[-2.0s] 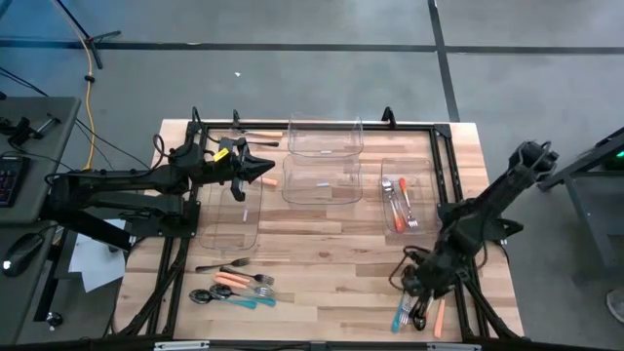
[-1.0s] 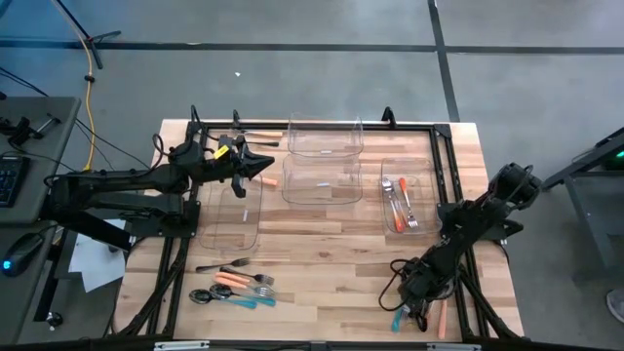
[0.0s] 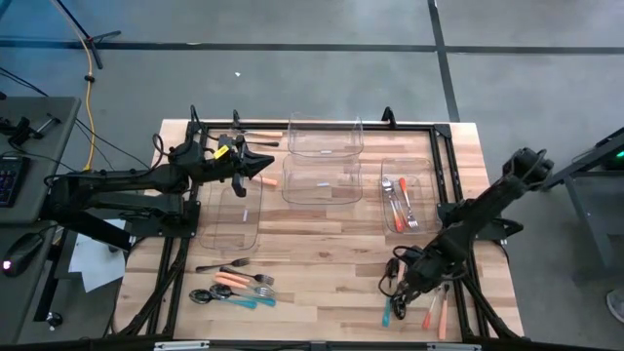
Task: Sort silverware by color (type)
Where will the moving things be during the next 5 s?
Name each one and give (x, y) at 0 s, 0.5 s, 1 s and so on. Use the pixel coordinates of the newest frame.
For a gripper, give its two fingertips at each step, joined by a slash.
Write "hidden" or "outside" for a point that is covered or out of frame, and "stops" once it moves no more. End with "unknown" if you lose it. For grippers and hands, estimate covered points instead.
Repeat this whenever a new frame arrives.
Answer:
orange-handled fork: (433, 306) (433, 306) (434, 307) (434, 307) (428, 306) (420, 303) (418, 302) (418, 303) (418, 303) (420, 300) (412, 297)
robot's right gripper: (424, 292)/(424, 292) (431, 300)/(437, 298) (430, 297)/(441, 294) (431, 301)/(440, 295) (427, 299)/(436, 294) (419, 299)/(428, 294) (418, 297)/(429, 295) (418, 298)/(429, 296) (422, 295)/(423, 295) (423, 295)/(423, 295) (415, 295)/(415, 295)

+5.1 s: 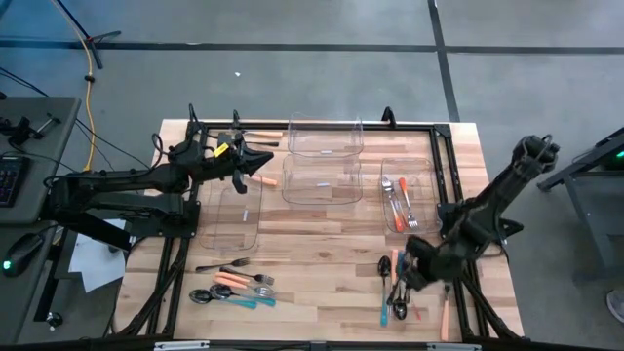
orange-handled fork: (409, 296) (361, 204) (351, 179) (358, 175) (399, 195) (408, 205) (404, 208) stops
robot's right gripper: (405, 285)/(405, 285) (351, 205)/(351, 205) (349, 173)/(349, 173) (349, 174)/(349, 174) (400, 188)/(400, 188) (408, 205)/(408, 205) (407, 206)/(407, 206) (404, 207)/(411, 204) (383, 185)/(389, 179) (350, 166)/(351, 155) (347, 167)/(348, 156)

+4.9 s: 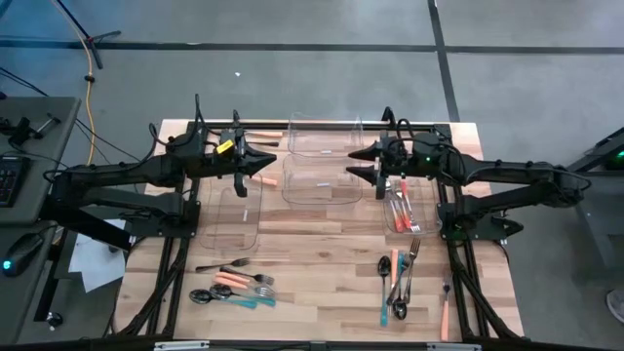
robot's left gripper: (277, 157)/(277, 157) (276, 156)/(276, 156) (276, 155)/(276, 157) (276, 149)/(277, 163) (272, 164)/(271, 180) (244, 249)/(238, 266) (230, 305)/(224, 322) (235, 302)/(231, 318) (235, 301)/(233, 317) (235, 303)/(235, 304) (236, 311)/(236, 311)

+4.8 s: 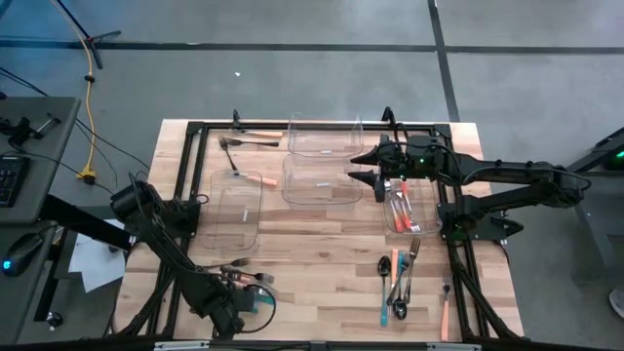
teal-handled spoon: (224, 303) (228, 296) (241, 292) (263, 295) (272, 314) (273, 315) (274, 315) (274, 315) (281, 295) (292, 261) (303, 227)
robot's left gripper: (236, 310)/(236, 310) (240, 303)/(240, 303) (250, 281)/(250, 281) (268, 263)/(268, 263) (265, 267)/(265, 267) (264, 303)/(265, 306) (280, 327)/(287, 337) (269, 316)/(278, 323) (271, 315)/(278, 320) (275, 324)/(275, 325) (301, 240)/(301, 240)
robot's right gripper: (349, 173)/(351, 162) (349, 173)/(351, 162) (349, 173)/(351, 162) (349, 173)/(351, 162) (349, 174)/(351, 163) (350, 177)/(352, 166) (355, 183)/(356, 171) (355, 183)/(357, 172) (356, 184)/(358, 173) (356, 184)/(358, 173) (357, 192)/(356, 180)

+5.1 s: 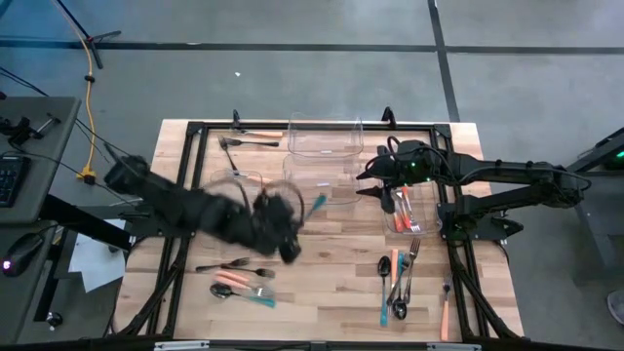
teal-handled spoon: (305, 220) (291, 197) (284, 182) (283, 169) (283, 169) (297, 164) (316, 160) (322, 159) (322, 155) (339, 148) (346, 149)
robot's left gripper: (302, 219)/(302, 219) (293, 195)/(293, 195) (285, 183)/(285, 183) (286, 171)/(286, 171) (286, 170)/(286, 170) (294, 166)/(294, 166) (319, 162)/(319, 162) (323, 159)/(323, 159) (322, 157)/(323, 159) (300, 151)/(304, 160) (260, 133)/(263, 142)
robot's right gripper: (357, 192)/(356, 180) (354, 192)/(353, 181) (347, 165)/(349, 155) (347, 168)/(348, 158) (347, 169)/(348, 158) (337, 163)/(338, 153) (319, 157)/(322, 149) (318, 152)/(321, 147) (320, 149)/(320, 149) (338, 141)/(338, 141) (339, 142)/(339, 142)

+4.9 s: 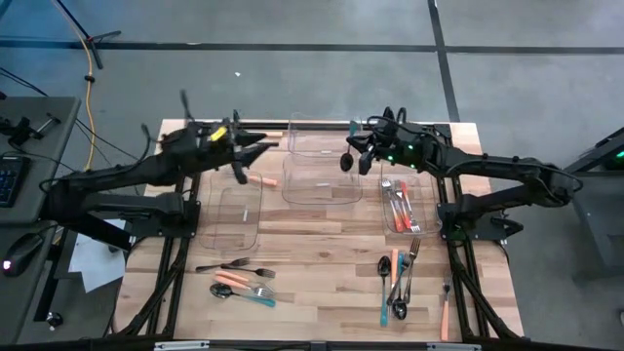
teal-handled spoon: (350, 146) (332, 162) (328, 176) (324, 184) stops
robot's left gripper: (265, 135)/(268, 143) (255, 129)/(258, 137) (255, 129)/(258, 137) (255, 129)/(258, 137) (255, 129)/(258, 137) (255, 131)/(259, 138) (259, 139)/(262, 147) (260, 141)/(262, 149) (253, 225)/(250, 235) (239, 286)/(235, 296) (244, 293)/(241, 303)
robot's right gripper: (346, 140)/(346, 140) (321, 166)/(321, 166) (319, 181)/(319, 181) (318, 184)/(318, 184) (318, 190)/(319, 180) (329, 176)/(331, 165) (335, 185)/(335, 172) (335, 185)/(335, 173) (335, 183)/(335, 170) (336, 178)/(336, 166) (336, 176)/(337, 164)

